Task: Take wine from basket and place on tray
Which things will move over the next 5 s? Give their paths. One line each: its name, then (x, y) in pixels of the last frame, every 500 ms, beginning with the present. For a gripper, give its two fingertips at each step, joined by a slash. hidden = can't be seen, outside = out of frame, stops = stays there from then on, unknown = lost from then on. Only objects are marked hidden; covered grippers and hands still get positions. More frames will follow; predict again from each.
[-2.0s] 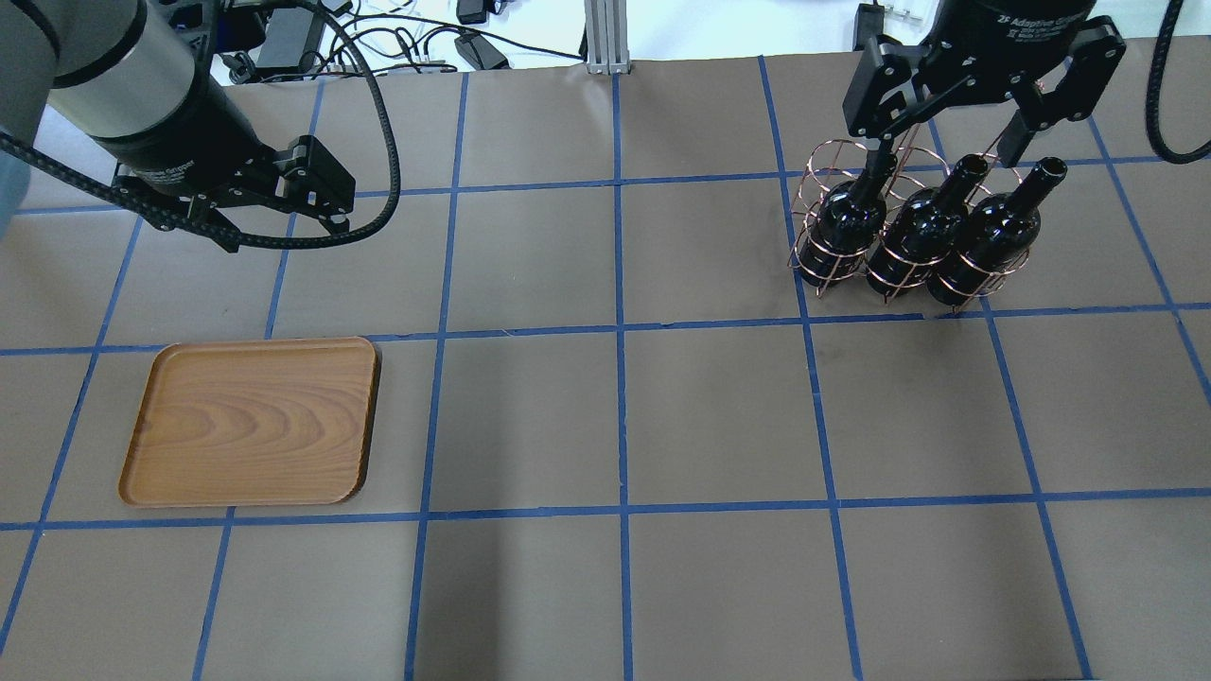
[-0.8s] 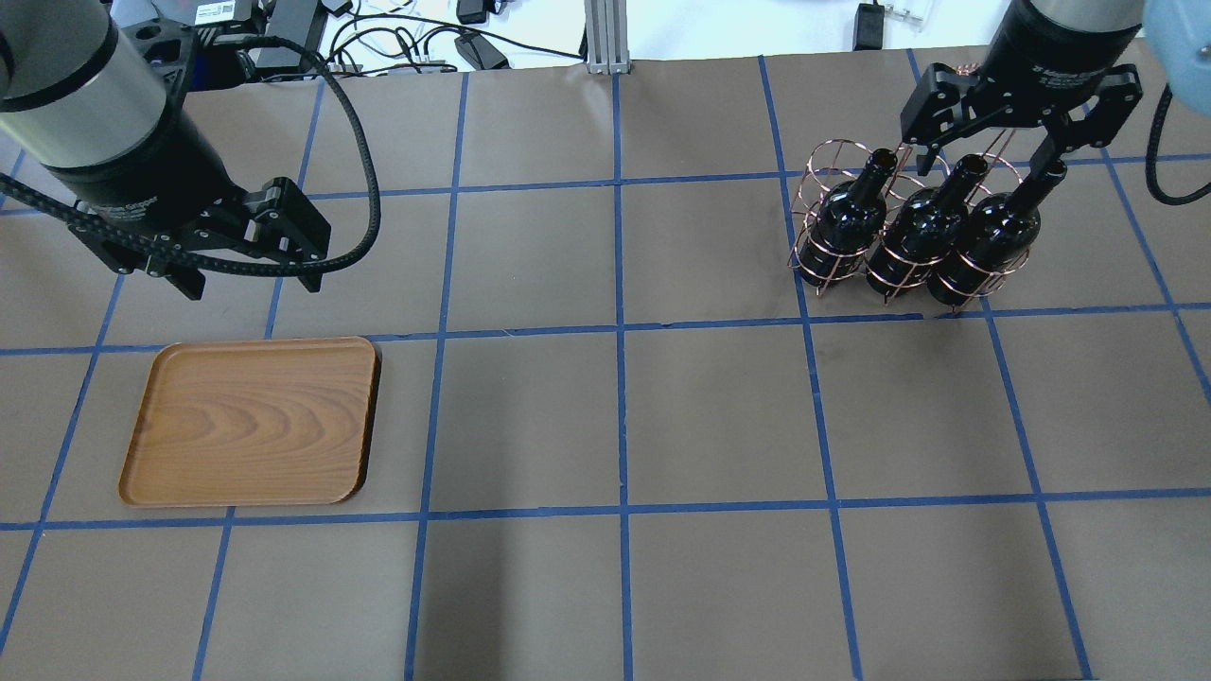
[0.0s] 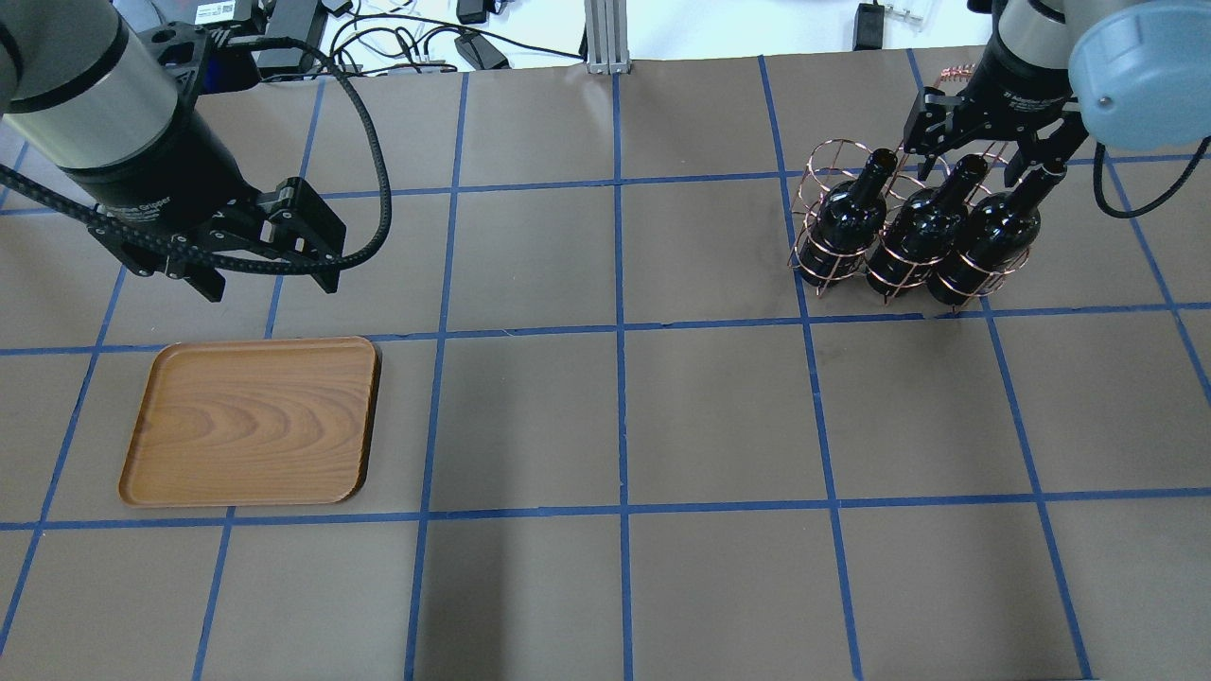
dark wine bottle: (923, 229) (923, 229) (923, 229) (927, 223) (930, 203) (887, 190) (722, 265) (556, 350) (522, 383) (517, 403) (525, 425)
robot's left gripper: (224, 291)/(330, 282) (223, 293)/(328, 285) (222, 296)/(328, 288) (222, 300)/(328, 292) (213, 299)/(320, 293) (211, 298)/(318, 292) (208, 298)/(316, 292) (195, 296)/(304, 292) (176, 290)/(284, 288) stops
robot's right gripper: (925, 170)/(1008, 176) (922, 170)/(991, 176) (921, 177)/(979, 182) (937, 196)/(968, 198) (960, 134)/(994, 135) (899, 120)/(938, 121) (702, 228)/(738, 234) (540, 296)/(570, 306) (502, 333)/(529, 343) (492, 355)/(519, 364) (497, 379)/(524, 388)

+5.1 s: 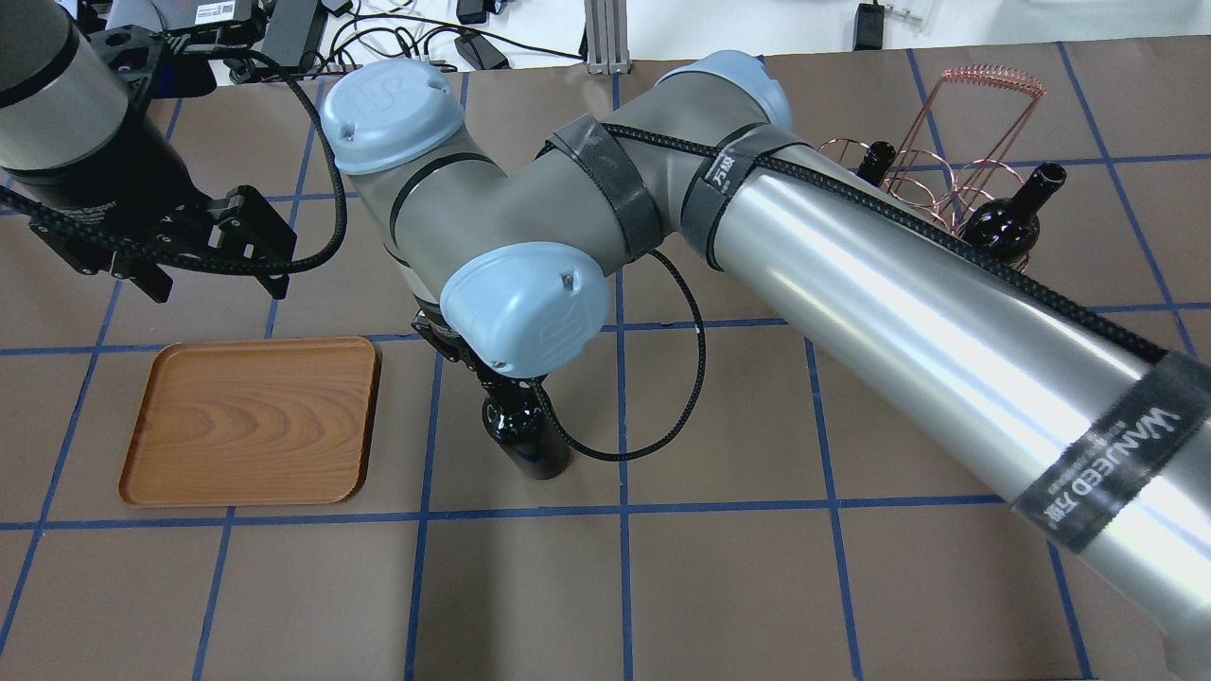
dark wine bottle: (526, 428) (528, 428) (528, 428) (528, 428) (528, 428) (528, 428) (528, 428) (528, 428) (528, 428) (518, 419) (501, 405)
robot's left gripper: (170, 292)/(279, 288) (168, 288)/(276, 284) (176, 282)/(286, 277) (297, 306)/(404, 315) (389, 357)/(488, 365) (439, 373)/(531, 379) (465, 385)/(546, 393) (475, 391)/(544, 398) (479, 395)/(539, 402) (488, 397)/(531, 402) (477, 381)/(507, 385)
robot's right gripper: (498, 380)/(525, 389) (491, 341)/(558, 363) (706, 228)/(809, 225) (843, 196)/(962, 184) (815, 160)/(927, 150) (807, 170)/(916, 162) (818, 173)/(926, 167) (823, 174)/(931, 168) stops

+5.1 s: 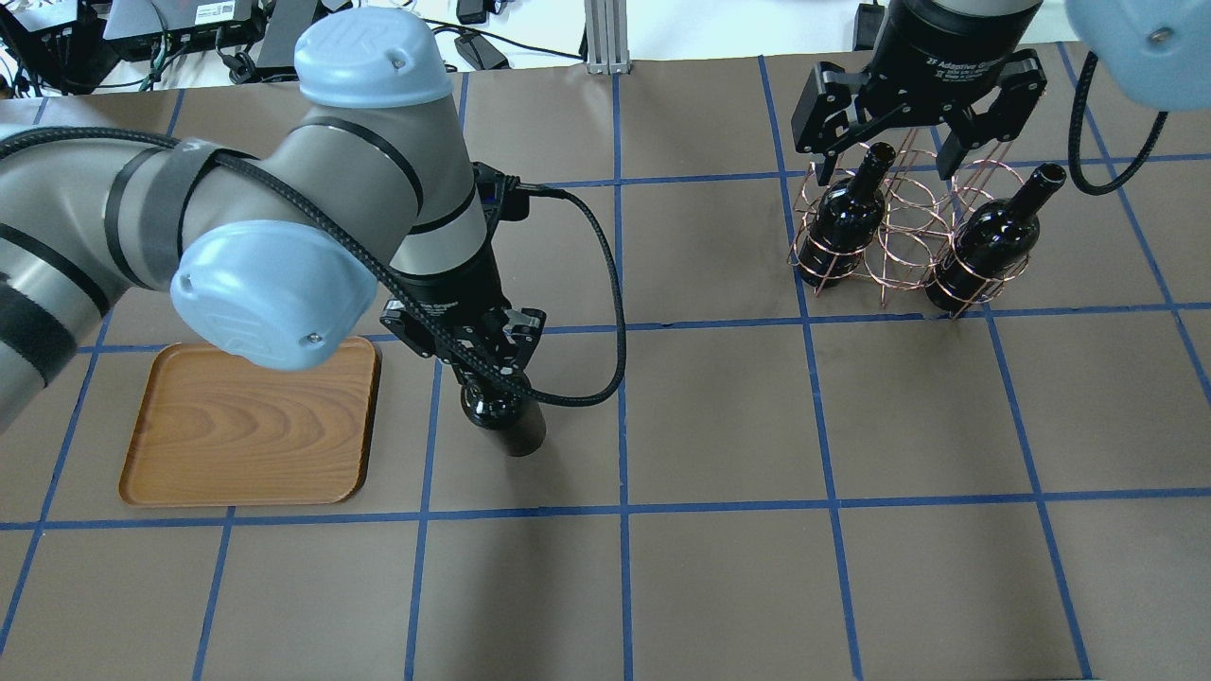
dark wine bottle: (500, 403) (368, 317) (253, 302) (212, 341) (202, 364) (200, 374) stops
robot's left gripper: (467, 374)/(498, 378) (321, 280)/(354, 281) (187, 264)/(219, 265) (139, 311)/(169, 311) (133, 332)/(162, 333) (117, 334)/(168, 335) (75, 311)/(163, 311) (47, 265)/(157, 257) (192, 255)/(306, 250) (243, 269)/(355, 269) (257, 261)/(366, 264)

